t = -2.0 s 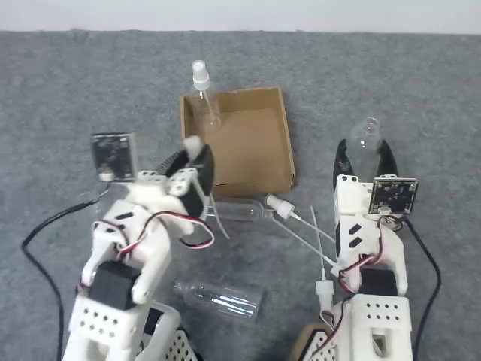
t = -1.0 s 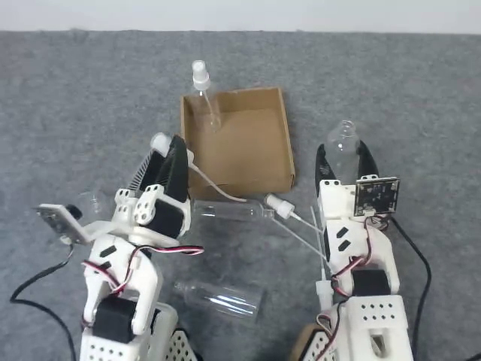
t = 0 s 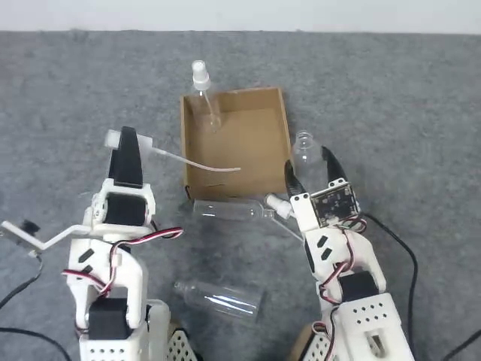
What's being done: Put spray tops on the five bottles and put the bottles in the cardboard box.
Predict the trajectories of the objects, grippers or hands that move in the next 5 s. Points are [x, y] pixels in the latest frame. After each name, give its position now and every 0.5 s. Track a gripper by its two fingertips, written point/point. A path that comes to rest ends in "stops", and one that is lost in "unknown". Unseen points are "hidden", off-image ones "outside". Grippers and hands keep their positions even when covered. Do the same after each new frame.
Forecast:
white spray top with tube: [148, 147] [136, 146] [135, 146] [134, 145] [133, 144] [137, 146] [144, 150] [151, 154] [163, 157] [179, 158] [196, 162]
clear plastic bottle: [310, 165] [294, 173] [289, 175] [281, 181] [274, 187] [271, 190] stops
left gripper: [123, 140]/[129, 126] [110, 141]/[113, 127] [109, 141]/[112, 127] [108, 140]/[111, 126] [108, 139]/[111, 125] [111, 140]/[115, 126] [117, 142]/[123, 129] [122, 144]/[131, 132] [133, 145]/[144, 133] [150, 145]/[163, 134] [167, 146]/[182, 136]
right gripper: [288, 159]/[322, 146] [273, 171]/[303, 151] [268, 175]/[297, 152] [258, 185]/[282, 158] [248, 194]/[267, 164] [244, 198]/[262, 166] stops

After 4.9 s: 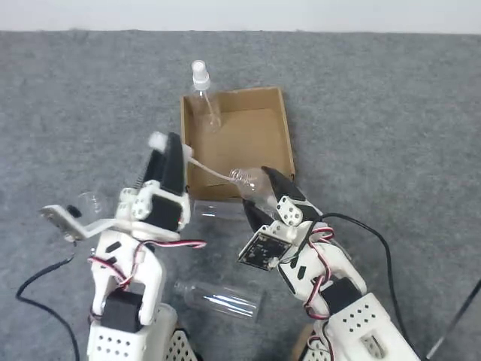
white spray top with tube: [189, 159] [218, 173] [225, 176] [232, 180] [232, 180] [230, 181] [231, 181] [234, 178] [235, 175] [236, 173] [238, 171]
clear plastic bottle: [270, 190] [262, 195] [262, 196] [262, 196] [262, 196] [262, 196] [262, 195] [261, 194] [259, 192] stops
left gripper: [159, 144]/[174, 132] [192, 155]/[211, 146] [200, 159]/[221, 153] [208, 162]/[231, 158] [206, 161]/[241, 159] [198, 155]/[232, 153] [178, 148]/[207, 141] [155, 143]/[181, 131] [150, 141]/[176, 129] [144, 138]/[172, 126] [138, 135]/[168, 123]
right gripper: [242, 198]/[262, 166] [237, 202]/[255, 169] [236, 202]/[254, 169] [235, 202]/[254, 170] [236, 202]/[254, 169] [236, 202]/[254, 169] [236, 202]/[255, 169] [234, 199]/[256, 168] [233, 196]/[256, 165] stops

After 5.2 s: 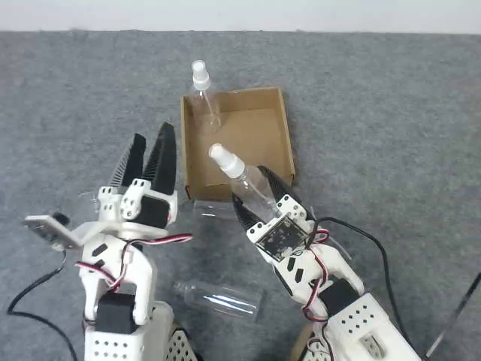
white spray top with tube: [238, 171] [239, 173] [241, 175] [245, 182] [247, 192] [245, 191] [251, 187] [255, 181] [253, 169] [252, 158] [247, 147]
clear plastic bottle: [256, 191] [253, 193] [250, 195] [249, 198] [249, 202] [250, 199] [254, 193] [256, 187] [253, 174] [249, 160] [243, 149]
left gripper: [136, 133]/[167, 122] [159, 142]/[189, 134] [181, 152]/[211, 146] [199, 159]/[230, 156] [201, 162]/[231, 160] [181, 161]/[211, 156] [152, 160]/[181, 152] [125, 165]/[154, 153] [124, 166]/[152, 153] stops
right gripper: [232, 193]/[259, 165] [229, 193]/[257, 166] [227, 193]/[255, 167] [225, 197]/[253, 169] [223, 200]/[251, 171] [226, 196]/[253, 169] [234, 191]/[261, 165] [237, 186]/[264, 161] [232, 176]/[262, 149] [228, 165]/[260, 137] [221, 156]/[255, 127]

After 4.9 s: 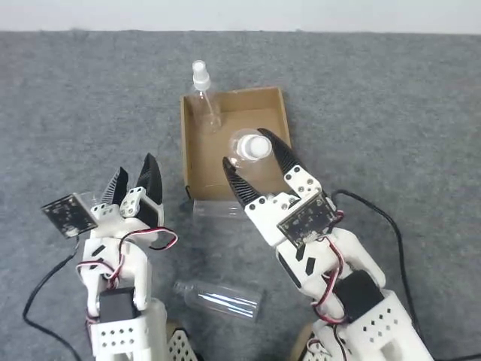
white spray top with tube: [251, 148] [232, 141] [212, 133] [202, 130] [198, 124] [207, 105] [207, 106] [209, 105] [210, 105] [215, 106] [215, 109]
clear plastic bottle: [246, 150] [230, 148] [215, 147] [206, 146] [201, 140] [207, 123] [208, 125] [209, 125] [211, 125] [215, 127] [216, 130]
right gripper: [224, 157]/[259, 128] [210, 153]/[242, 125] [196, 150]/[226, 122] [188, 147]/[217, 120] [185, 140]/[214, 118] [190, 124]/[221, 111] [191, 126]/[222, 113] [192, 126]/[224, 112] [193, 125]/[226, 112] [195, 122]/[232, 110] [197, 121]/[235, 108]

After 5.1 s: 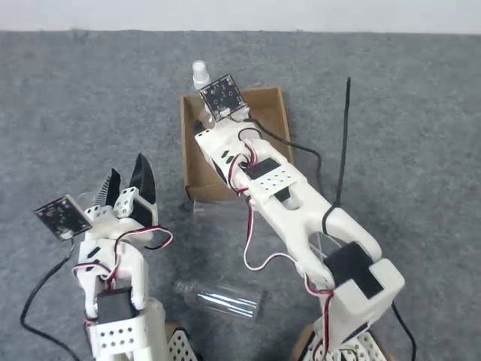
clear plastic bottle: [221, 299] [221, 299] [221, 299] [221, 299] [221, 299] [221, 299] [221, 299] [221, 299] [221, 300] [214, 303] [208, 306]
left gripper: [113, 168]/[140, 153] [113, 168]/[140, 153] [113, 168]/[140, 153] [110, 168]/[138, 153] [92, 174]/[118, 156] [78, 179]/[103, 159] [65, 183]/[89, 162] [54, 187]/[77, 164] stops
right gripper: [197, 120]/[235, 108] [203, 125]/[243, 111] [210, 133]/[250, 117] [213, 149]/[253, 130] [218, 167]/[257, 145] [217, 213]/[250, 185] [215, 259]/[242, 224] [215, 300]/[236, 259] [219, 316]/[237, 276] [222, 321]/[237, 285] [225, 323]/[235, 292]

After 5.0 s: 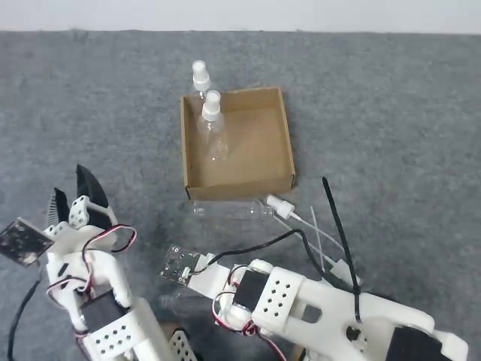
clear plastic bottle: [208, 306] [219, 277] [219, 250] [232, 249] [245, 248] [247, 256] [262, 264] stops
right gripper: [225, 323]/[235, 292] [232, 298]/[246, 266] [232, 275]/[250, 244] [248, 273]/[264, 242] [263, 272]/[278, 240] [265, 278]/[283, 242] [265, 283]/[291, 244] [262, 279]/[289, 240] [257, 281]/[281, 241] [247, 283]/[270, 243] [237, 283]/[258, 244]

